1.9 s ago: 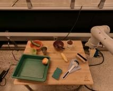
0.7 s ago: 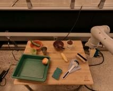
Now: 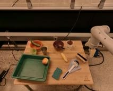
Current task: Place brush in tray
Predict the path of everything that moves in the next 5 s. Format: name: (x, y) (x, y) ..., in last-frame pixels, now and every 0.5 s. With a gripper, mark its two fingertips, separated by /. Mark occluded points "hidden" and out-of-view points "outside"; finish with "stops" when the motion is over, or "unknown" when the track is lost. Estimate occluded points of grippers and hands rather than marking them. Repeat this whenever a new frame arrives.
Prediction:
white dish brush with black grip: (71, 69) (71, 69) (71, 69) (71, 69) (71, 69) (71, 69) (71, 69) (71, 69) (70, 69) (69, 68) (68, 66)
robot's right gripper: (90, 58)/(85, 48) (90, 58)/(85, 48) (90, 58)/(85, 48) (87, 60)/(81, 50) (80, 65)/(73, 55) (79, 69)/(72, 59) (78, 70)/(72, 60) (78, 70)/(72, 60) (76, 68)/(73, 63) (75, 64)/(75, 64) (74, 61)/(74, 61)

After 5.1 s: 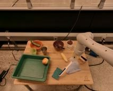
white dish brush with black grip: (68, 65) (68, 61) (61, 62) (54, 64) (53, 63) (57, 60) (63, 54) (66, 50) (64, 50) (55, 54) (47, 58)
robot's right gripper: (74, 60)/(73, 60) (74, 56)/(74, 55) (68, 56)/(67, 56) (59, 58)/(59, 57) (54, 57)/(54, 57) (60, 54)/(59, 54) (65, 49)/(65, 49) (67, 45)/(67, 44) (67, 45)/(66, 44) (57, 49)/(57, 48) (48, 53)/(48, 52)

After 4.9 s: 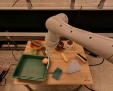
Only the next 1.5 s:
white dish brush with black grip: (48, 58) (43, 60) (39, 61) (37, 62)
robot's right gripper: (50, 52)/(49, 51) (43, 54)/(42, 53) (41, 57)/(36, 54) (42, 60)/(30, 52)

